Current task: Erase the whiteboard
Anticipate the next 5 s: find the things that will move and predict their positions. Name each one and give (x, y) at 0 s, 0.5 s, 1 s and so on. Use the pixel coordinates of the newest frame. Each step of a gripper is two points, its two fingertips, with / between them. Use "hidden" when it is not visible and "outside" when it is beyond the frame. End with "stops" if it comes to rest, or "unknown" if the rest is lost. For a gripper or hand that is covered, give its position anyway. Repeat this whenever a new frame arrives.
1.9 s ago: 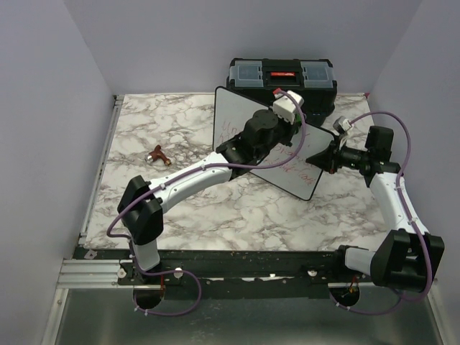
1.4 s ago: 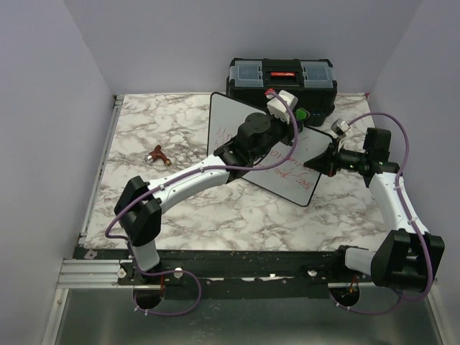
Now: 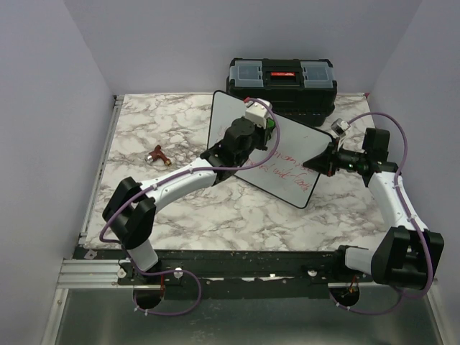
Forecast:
green eraser: (270, 125) (313, 135) (310, 140) (272, 127) (226, 109) (247, 113) (296, 137) (275, 139) (242, 138) (211, 137) (215, 137)
robot's left gripper: (269, 127)/(269, 127) (312, 136)/(312, 136) (310, 144)/(310, 144) (266, 115)/(266, 115) (223, 108)/(223, 108) (240, 115)/(240, 115) (303, 143)/(303, 143) (257, 128)/(257, 128) (215, 116)/(215, 116) (213, 140)/(213, 140) (218, 131)/(218, 131)

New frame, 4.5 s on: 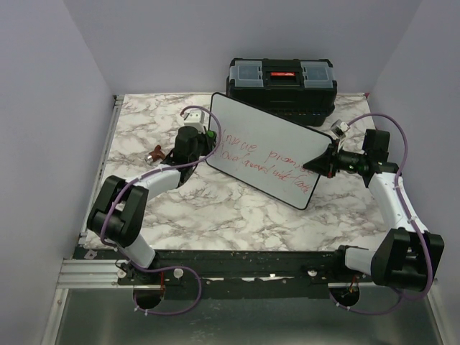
green eraser: (211, 137) (215, 137) (219, 138) (220, 134) (213, 126) (213, 133) (215, 141) (219, 143) (225, 148) (221, 134) (233, 147)
robot's left gripper: (213, 139)/(213, 139) (218, 131)/(218, 131) (221, 132)/(221, 132) (226, 141)/(226, 141) (215, 125)/(215, 125) (221, 146)/(221, 146) (212, 134)/(212, 134) (223, 144)/(223, 144) (225, 148)/(225, 148) (222, 131)/(222, 131) (230, 144)/(230, 144)

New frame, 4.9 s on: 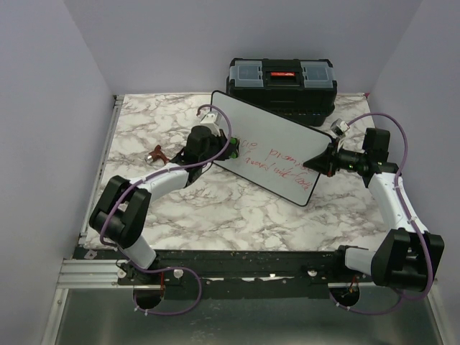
green eraser: (234, 147) (229, 148) (224, 149) (219, 149) (228, 143) (230, 147) (231, 139) (238, 143) (239, 148) (237, 152) (238, 153)
robot's left gripper: (234, 146)/(234, 146) (216, 126)/(216, 126) (231, 144)/(231, 144) (222, 150)/(222, 150) (228, 142)/(228, 142) (238, 150)/(238, 150) (227, 134)/(227, 134) (243, 145)/(243, 145) (227, 138)/(227, 138) (233, 142)/(233, 142) (240, 154)/(240, 154)

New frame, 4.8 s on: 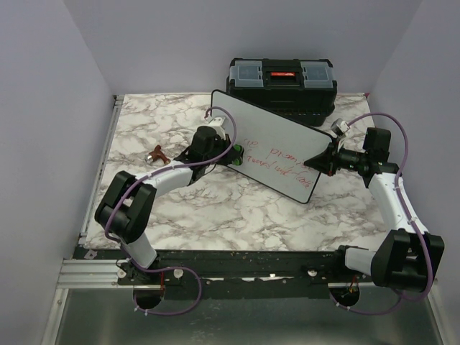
green eraser: (236, 155) (240, 151) (243, 148) (243, 150) (244, 148) (247, 147) (250, 146) (252, 145) stops
robot's left gripper: (240, 154)/(240, 154) (244, 150)/(244, 150) (246, 137)/(246, 137) (242, 157)/(242, 157) (246, 146)/(246, 146) (249, 148)/(249, 148) (247, 159)/(247, 159) (252, 144)/(252, 144) (253, 152)/(253, 152) (255, 146)/(255, 146) (257, 144)/(257, 144)

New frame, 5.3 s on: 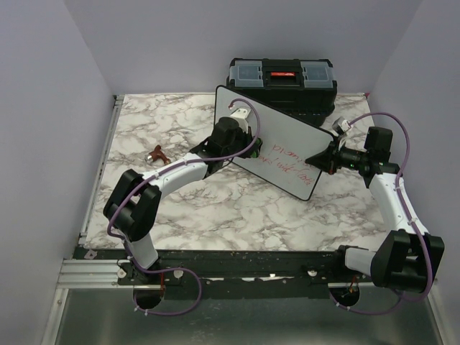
green eraser: (255, 147) (236, 130) (246, 131) (266, 145) (246, 145) (240, 143) (260, 147) (259, 147) (265, 149) (263, 160) (254, 156)
robot's left gripper: (256, 146)/(256, 146) (239, 131)/(239, 131) (243, 128)/(243, 128) (275, 147)/(275, 147) (238, 142)/(238, 142) (235, 141)/(235, 141) (277, 155)/(277, 155) (265, 150)/(265, 150) (262, 146)/(262, 146) (268, 160)/(268, 160) (255, 155)/(255, 155)

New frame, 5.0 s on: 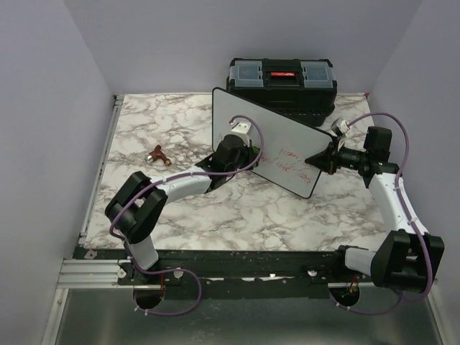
green eraser: (254, 156) (263, 152) (273, 147) (273, 150) (272, 153) (271, 156) (276, 156) (282, 158) (270, 149) (285, 157) (267, 157)
robot's left gripper: (255, 154)/(255, 154) (275, 159)/(275, 159) (273, 154)/(273, 154) (280, 142)/(280, 142) (285, 163)/(285, 163) (270, 155)/(270, 155) (279, 157)/(279, 157) (284, 160)/(284, 160) (271, 148)/(271, 148) (287, 158)/(287, 158) (267, 155)/(267, 155)

